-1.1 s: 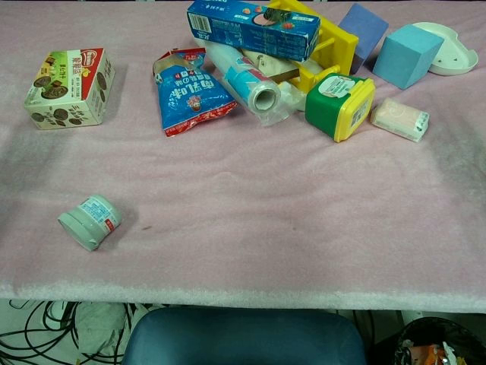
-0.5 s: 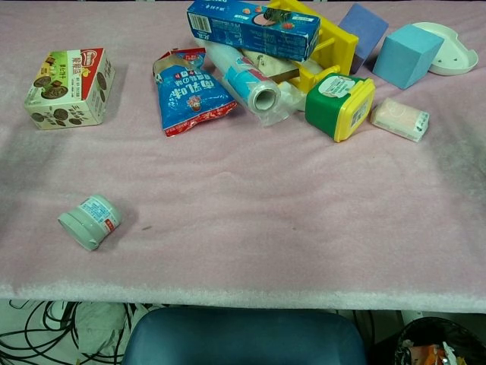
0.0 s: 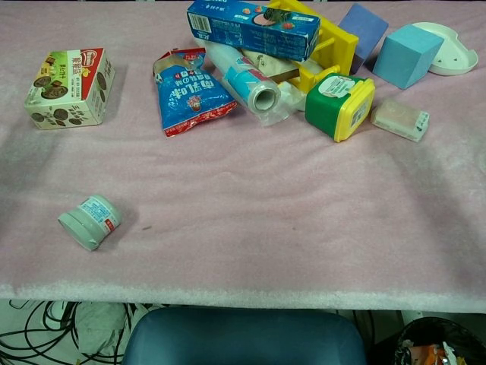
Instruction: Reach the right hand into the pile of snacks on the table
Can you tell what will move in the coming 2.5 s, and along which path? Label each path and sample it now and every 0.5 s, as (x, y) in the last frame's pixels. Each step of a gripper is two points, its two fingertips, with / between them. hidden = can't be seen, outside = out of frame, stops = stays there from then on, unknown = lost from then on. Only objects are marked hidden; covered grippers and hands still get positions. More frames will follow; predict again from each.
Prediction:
blue cookie box: (253, 27) (253, 27) (252, 27) (244, 27) (282, 5) (426, 12)
robot gripper: outside outside (265, 14)/(273, 2) (258, 16)/(267, 2) outside (438, 36)/(463, 9)

